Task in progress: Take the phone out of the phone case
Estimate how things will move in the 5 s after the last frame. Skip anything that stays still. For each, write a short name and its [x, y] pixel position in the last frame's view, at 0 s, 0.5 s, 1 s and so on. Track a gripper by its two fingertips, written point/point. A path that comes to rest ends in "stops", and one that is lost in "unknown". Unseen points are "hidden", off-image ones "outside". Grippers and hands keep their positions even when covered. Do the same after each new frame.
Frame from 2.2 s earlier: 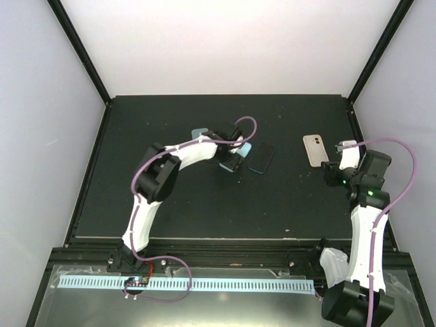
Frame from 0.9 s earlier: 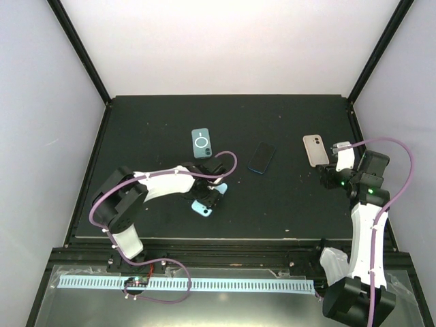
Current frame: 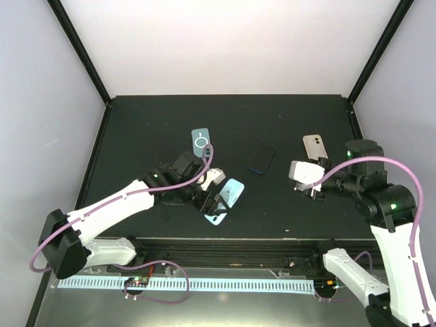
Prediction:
light blue phone case: [225, 202] [226, 209] [225, 212] [221, 214] [239, 204] [243, 179] [242, 175] [243, 174] [240, 168] [239, 164] [237, 167]
black-screened phone with teal edges: [225, 202] [226, 209] [225, 212] [221, 214] [239, 204] [243, 179] [242, 175] [243, 174] [240, 168] [239, 164] [237, 167]
left gripper: [228, 210]/[222, 208] [228, 217]/[223, 215] [224, 220]/[219, 217] [221, 221]/[217, 217] [219, 198]/[212, 194] [214, 191]/[206, 176] [233, 184]/[226, 172] [242, 174]/[235, 170] [242, 166]/[236, 165] [241, 162]/[235, 162] [239, 165]/[233, 164]
right gripper: [300, 193]/[296, 183] [254, 213]/[251, 200] [236, 219]/[233, 206] [228, 217]/[226, 212] [248, 207]/[247, 203] [257, 189]/[260, 186] [253, 187]/[258, 185] [253, 186]/[259, 184] [255, 192]/[258, 181] [256, 199]/[257, 183] [253, 198]/[256, 186]

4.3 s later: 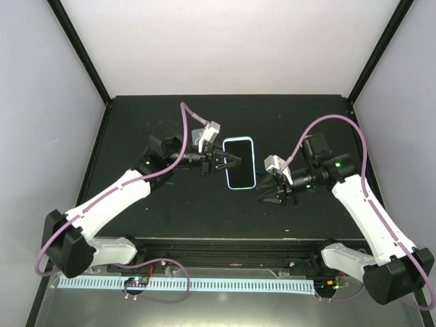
light blue phone case: [239, 163] [237, 166] [236, 170] [235, 171] [234, 172] [234, 176] [234, 179] [233, 173] [232, 168] [234, 165] [245, 169]
black-screened phone with teal edges: [239, 163] [237, 166] [236, 170] [235, 171] [234, 172] [234, 176] [234, 180] [233, 173] [232, 168] [234, 166] [244, 169]
left gripper: [241, 161]/[236, 161] [239, 164]/[234, 163] [237, 167]/[232, 166] [236, 169]/[232, 167] [236, 170]/[231, 168] [235, 174]/[231, 172] [235, 178]/[230, 175] [235, 171]/[230, 169] [234, 166]/[229, 164] [236, 161]/[231, 160] [238, 146]/[233, 145]
right gripper: [257, 199]/[258, 183] [254, 198]/[256, 185] [252, 198]/[255, 188] [250, 198]/[253, 189] [249, 199]/[252, 189] [249, 200]/[252, 191] [248, 202]/[251, 193] [249, 191]/[252, 184] [249, 182]/[252, 177] [250, 179]/[251, 174] [255, 183]/[256, 179]

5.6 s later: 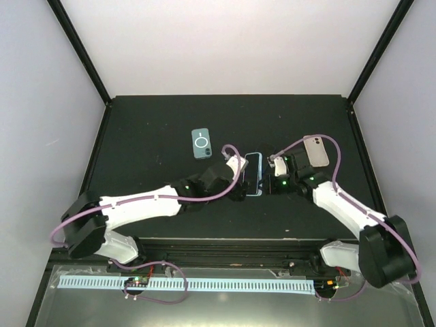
light blue phone case: [253, 174] [257, 181] [254, 183] [253, 183] [252, 178] [253, 177] [258, 171] [296, 142] [303, 149] stops
black-screened phone with teal edges: [251, 174] [255, 181] [253, 183] [251, 183] [250, 178] [248, 173] [236, 161] [232, 144] [239, 151] stops
left gripper: [250, 189]/[246, 184] [257, 190]/[252, 187] [258, 186]/[251, 184] [256, 185]/[249, 183] [253, 181]/[246, 179] [249, 178]/[244, 175] [237, 167]/[232, 165] [233, 150]/[228, 148] [242, 155]/[237, 152] [245, 155]/[240, 153] [244, 159]/[238, 158]
right gripper: [259, 187]/[260, 183] [260, 191]/[261, 186] [260, 190]/[260, 185] [259, 189]/[260, 185] [258, 187]/[259, 182] [258, 186]/[259, 182] [262, 182]/[265, 180] [298, 157]/[300, 160] [303, 163]/[304, 166] [305, 163]/[306, 167] [306, 159]/[307, 162]

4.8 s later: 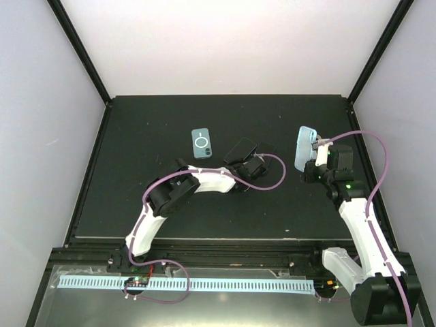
light blue phone case: [306, 149] [303, 140] [301, 142] [310, 143] [309, 147] [300, 154] stops
teal phone in clear ring case: [202, 143] [202, 143] [202, 143] [202, 143] [202, 143] [202, 143] [202, 143] [202, 143] [202, 143] [202, 144] [200, 159]
left gripper: [245, 157]/[240, 158] [240, 162]/[234, 159] [229, 181]/[221, 187] [222, 193]/[214, 207] [223, 194]/[215, 208] [223, 193]/[216, 207] [220, 181]/[214, 193] [219, 155]/[198, 157] [218, 151]/[193, 152] [215, 149]/[191, 150] [210, 163]/[191, 163]
right gripper: [305, 163]/[307, 167] [307, 149]/[308, 153] [306, 148]/[307, 151] [315, 148]/[316, 151] [314, 152]/[316, 154] [307, 159]/[310, 160] [310, 160]/[313, 164] [302, 167]/[306, 176] [299, 168]/[304, 177] stops

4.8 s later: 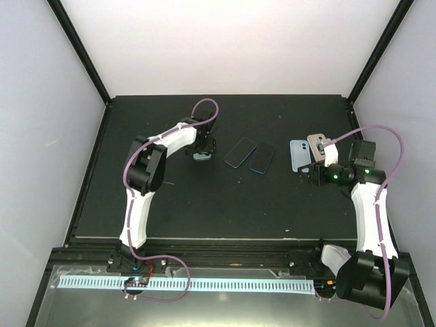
teal phone in clear ring case: [202, 145] [196, 177] [191, 193] [191, 193] [210, 180] [223, 190] [222, 201] [219, 207] [227, 202] [242, 189] [240, 176]
left gripper: [212, 150]/[193, 150] [207, 180]/[187, 180] [202, 194]/[181, 193] [201, 196]/[182, 193] [217, 189]/[206, 185] [228, 197]/[221, 193] [224, 207]/[219, 204] [220, 212]/[215, 208] [220, 204]/[214, 200] [218, 189]/[210, 183] [225, 179]/[217, 170]
right gripper: [298, 169]/[302, 178] [298, 169]/[302, 178] [298, 169]/[302, 178] [298, 169]/[302, 178] [287, 173]/[295, 182] [264, 190]/[265, 183] [237, 208]/[234, 195] [225, 213]/[223, 204] [236, 205]/[234, 200] [254, 193]/[254, 189] [254, 188]/[258, 185]

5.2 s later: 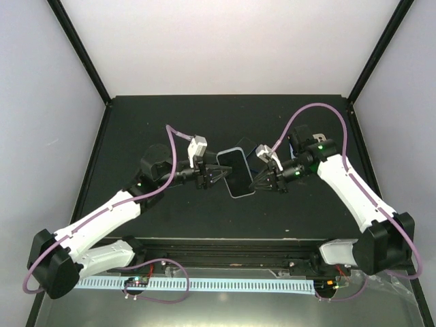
teal phone in clear ring case: [236, 172] [241, 167] [239, 172] [238, 176] [237, 179] [237, 180] [237, 180] [238, 179] [239, 178] [240, 180] [242, 186]
left gripper: [232, 170]/[226, 164] [238, 163]/[232, 162] [236, 166]/[231, 165] [235, 170]/[230, 168] [234, 172]/[229, 170] [234, 174]/[229, 172] [235, 174]/[230, 172] [235, 173]/[231, 171] [236, 172]/[232, 170] [238, 174]/[233, 172] [239, 179]/[234, 177]
right gripper: [249, 186]/[253, 183] [254, 182]/[258, 179] [258, 193]/[259, 184] [256, 202]/[257, 190] [250, 204]/[253, 194] [249, 204]/[252, 195] [249, 203]/[252, 195] [249, 202]/[252, 194] [251, 200]/[253, 193] [253, 198]/[254, 191] [257, 196]/[256, 188]

